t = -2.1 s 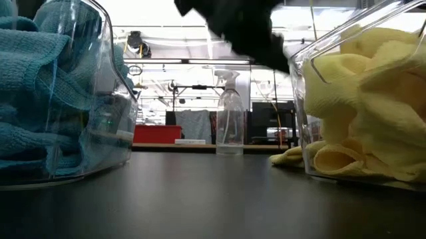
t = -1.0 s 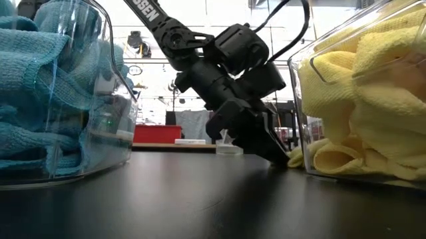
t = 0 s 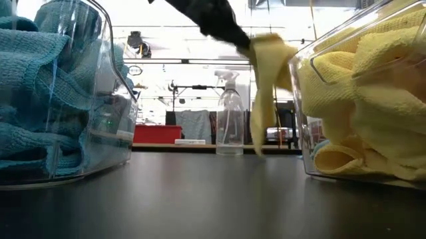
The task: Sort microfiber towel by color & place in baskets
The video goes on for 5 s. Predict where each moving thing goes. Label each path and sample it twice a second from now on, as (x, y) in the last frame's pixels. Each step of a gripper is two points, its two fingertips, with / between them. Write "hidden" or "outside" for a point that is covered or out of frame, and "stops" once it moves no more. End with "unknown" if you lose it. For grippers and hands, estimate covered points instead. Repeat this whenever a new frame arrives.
yellow microfiber towel: (274, 81) (272, 56) (270, 31) (265, 10) (249, 5) hidden hidden hidden (384, 7) (398, 15) (394, 28)
robot's left gripper: (252, 50)/(252, 50) (246, 6)/(245, 6) outside outside outside outside outside outside outside outside outside

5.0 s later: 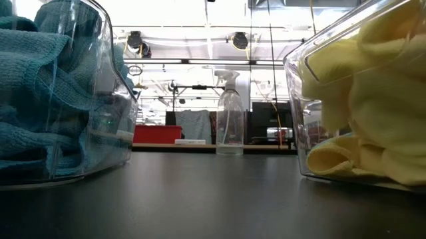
yellow microfiber towel: (394, 28) (386, 31) stops
blue microfiber towel: (324, 150) (324, 150) (324, 150) (324, 150) (324, 150) (324, 150) (323, 150) (323, 149) (322, 147) (294, 108) (272, 35)
robot's left gripper: outside outside (274, 12)/outside (284, 35)/(286, 15) (283, 37)/(285, 16) (273, 40)/(272, 17) (268, 36)/(266, 11) (265, 37)/(262, 11) (263, 41)/(260, 15) (272, 29)/(270, 4) (282, 3)/outside
robot's right gripper: outside outside outside outside outside/(411, 9) (404, 82)/(397, 88) (368, 92)/(367, 98) (360, 133)/(359, 134) (353, 150)/(353, 150) (307, 85)/(307, 86) (279, 5)/(279, 5)

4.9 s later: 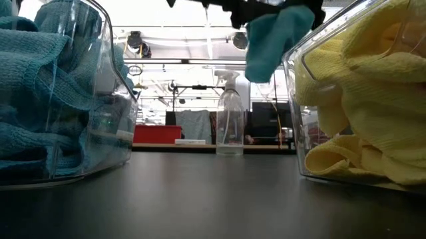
blue microfiber towel: (274, 40) (264, 13) (257, 11) (245, 5) hidden (132, 27) (116, 56) (108, 66) stops
clear basket of blue towels: (64, 96) (64, 96) (64, 96) (64, 96) (64, 96) (64, 96) (64, 96) (61, 99) (58, 102) stops
robot's left gripper: (281, 11)/outside (266, 3)/outside outside outside outside (130, 36)/(129, 35) (99, 97)/(97, 96) (92, 112)/(81, 109) (104, 62)/(80, 44) (106, 30)/(81, 6) (96, 55)/(77, 42)
robot's right gripper: (279, 12)/(279, 12) outside outside outside outside outside outside outside outside outside outside

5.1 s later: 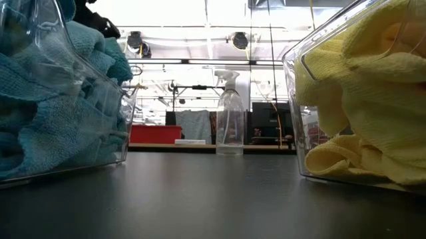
robot's left gripper: (87, 60)/(70, 50) (73, 67)/(63, 61) (75, 27)/(53, 9) outside outside outside (94, 25)/(89, 9) (101, 31)/(95, 15) (105, 39)/(97, 27) (104, 38)/(95, 25) (105, 46)/(96, 34)
robot's right gripper: outside outside outside outside outside outside outside (349, 12)/(333, 35) (348, 26)/(334, 42) (341, 29)/(330, 49) (339, 48)/(329, 64)

